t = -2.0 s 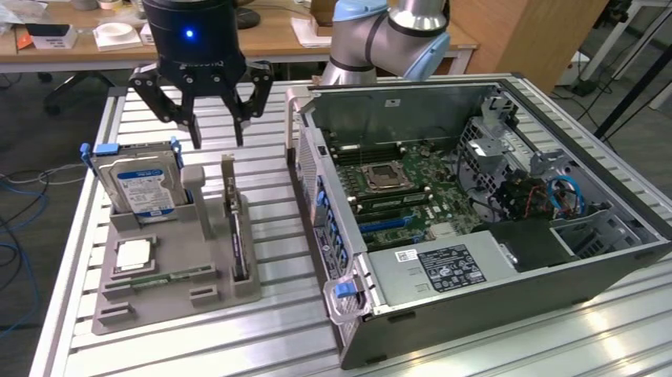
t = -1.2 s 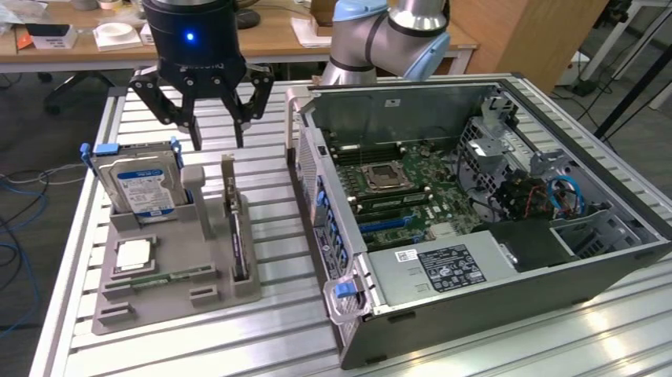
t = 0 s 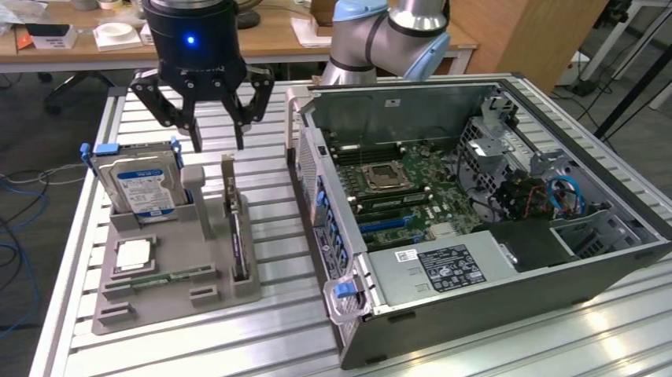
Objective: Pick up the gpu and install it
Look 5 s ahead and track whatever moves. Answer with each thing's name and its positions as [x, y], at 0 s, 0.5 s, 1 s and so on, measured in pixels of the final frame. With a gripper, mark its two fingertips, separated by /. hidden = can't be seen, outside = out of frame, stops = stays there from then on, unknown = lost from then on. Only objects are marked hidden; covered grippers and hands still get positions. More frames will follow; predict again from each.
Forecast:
gripper: [239, 147]/[201, 150] [239, 149]/[201, 151] [239, 151]/[201, 153] [239, 153]/[202, 156] [240, 156]/[202, 158] [240, 158]/[203, 161] [240, 160]/[203, 163] [241, 164]/[204, 166] [241, 166]/[205, 168] stops

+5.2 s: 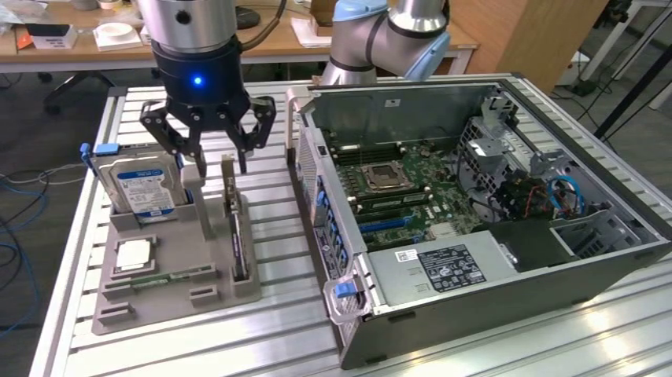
gripper: [242, 171]/[206, 174] [242, 173]/[206, 176] [242, 174]/[206, 176] [242, 175]/[206, 177] [242, 177]/[206, 180] [242, 177]/[206, 180] [246, 177]/[209, 180] [248, 178]/[212, 181] [249, 180]/[213, 183] stops

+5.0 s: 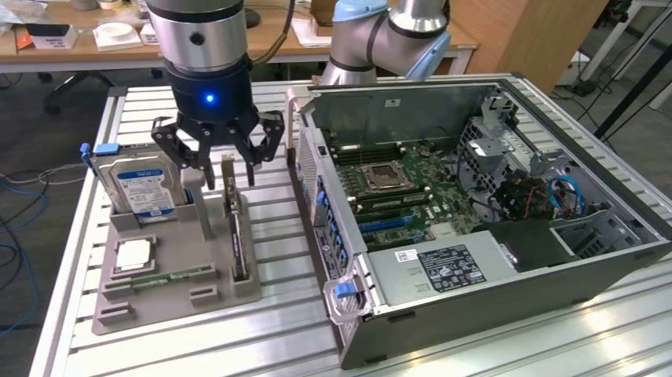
gripper: [249, 183]/[214, 186] [250, 185]/[214, 188] [250, 187]/[215, 190] [250, 188]/[215, 191] [250, 190]/[215, 193] [250, 192]/[216, 195] [251, 197]/[216, 200] [251, 200]/[217, 203] stops

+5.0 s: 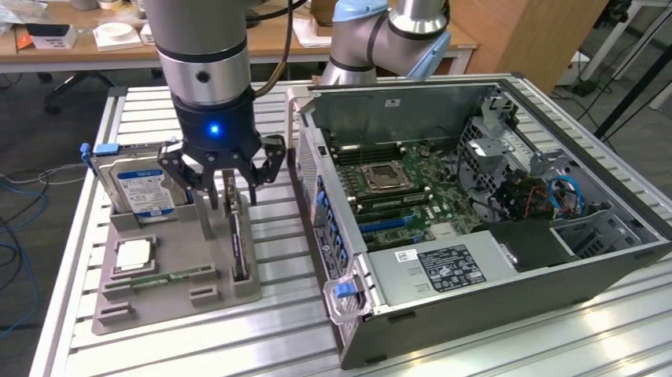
gripper: [252, 202]/[217, 206] [252, 204]/[218, 207] [252, 205]/[218, 209] [252, 207]/[218, 211] [250, 209]/[216, 212] [249, 211]/[216, 214] [249, 212]/[215, 216] [249, 214]/[215, 217] [249, 216]/[216, 219] [249, 218]/[216, 222] [250, 221]/[217, 224]

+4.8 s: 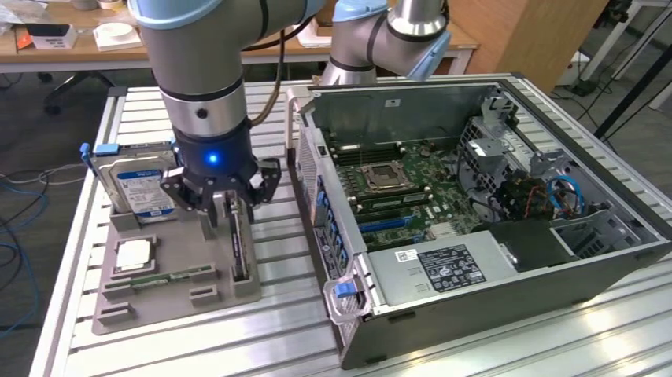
gripper: [249, 220]/[217, 223] [250, 222]/[217, 226] [250, 225]/[218, 228] [250, 225]/[218, 229] [251, 226]/[219, 230] [252, 229]/[220, 233] [252, 230]/[220, 234] [252, 230]/[220, 234] [252, 230]/[220, 234] [249, 231]/[224, 234] [244, 232]/[228, 234]

